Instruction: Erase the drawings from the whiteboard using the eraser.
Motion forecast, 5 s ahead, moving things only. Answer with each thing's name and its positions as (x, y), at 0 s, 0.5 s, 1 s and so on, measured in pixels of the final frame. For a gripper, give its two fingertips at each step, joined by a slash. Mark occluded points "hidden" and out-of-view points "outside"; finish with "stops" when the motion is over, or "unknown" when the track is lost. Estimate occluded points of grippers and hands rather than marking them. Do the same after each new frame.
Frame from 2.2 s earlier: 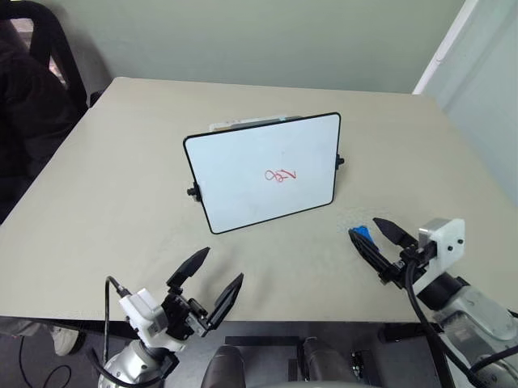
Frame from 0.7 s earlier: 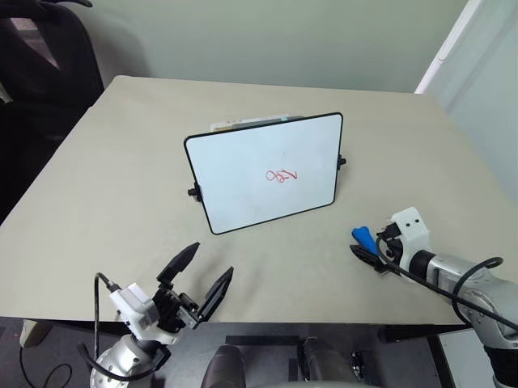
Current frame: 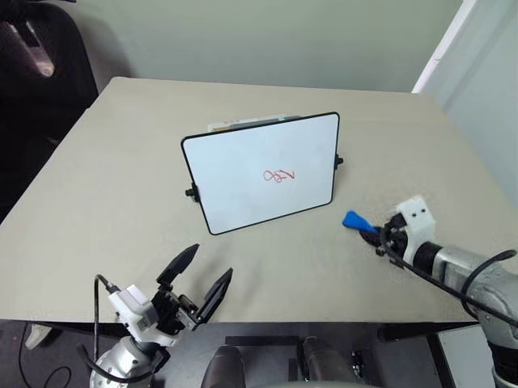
blue bone-shaped eraser: (360, 224) (323, 175) (309, 177) (303, 183) (303, 181) (304, 173) (305, 179) (303, 168) (306, 183) (301, 183) (297, 182)
right gripper: (359, 232)/(371, 226) (323, 185)/(335, 177) (310, 185)/(319, 177) (305, 191)/(313, 181) (305, 188)/(313, 179) (305, 181)/(313, 171) (306, 187)/(314, 177) (305, 177)/(313, 167) (307, 191)/(315, 181) (302, 190)/(310, 180) (299, 189)/(306, 179)

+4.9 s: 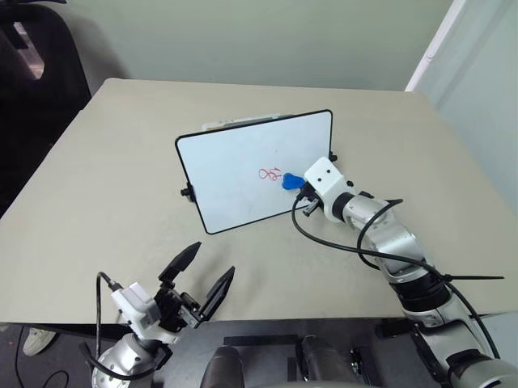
blue bone-shaped eraser: (297, 183) (295, 184) (293, 186) (290, 183) (278, 165) (268, 166) (274, 170) (286, 170) (302, 174) (274, 175) (260, 173)
right gripper: (299, 189)/(306, 179) (297, 190)/(304, 181) (296, 192)/(302, 182) (292, 190)/(299, 180) (281, 173)/(288, 163) (272, 173)/(279, 163) (278, 176)/(284, 167) (288, 176)/(295, 167) (303, 180)/(309, 171) (278, 182)/(284, 171) (265, 180)/(270, 169)

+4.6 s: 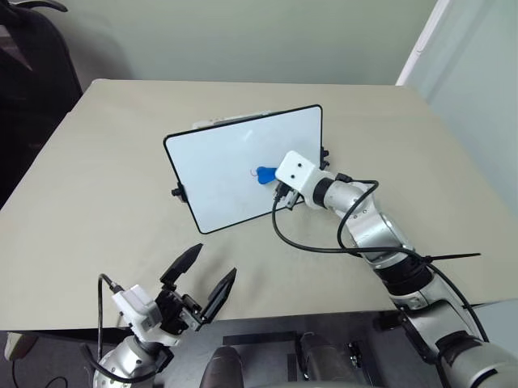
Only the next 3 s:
blue bone-shaped eraser: (272, 175) (257, 173) (269, 173) (300, 179) (330, 193) (357, 210) (357, 233)
left gripper: (202, 243)/(236, 268) (202, 241)/(236, 265) (203, 242)/(236, 266) (206, 243)/(239, 268) (209, 245)/(242, 271) (213, 247)/(246, 273) (215, 248)/(248, 275)
right gripper: (276, 181)/(282, 171) (262, 179)/(267, 169) (272, 180)/(277, 169) (300, 185)/(306, 175) (327, 199)/(335, 190) (352, 218)/(363, 210) (359, 229)/(363, 226)

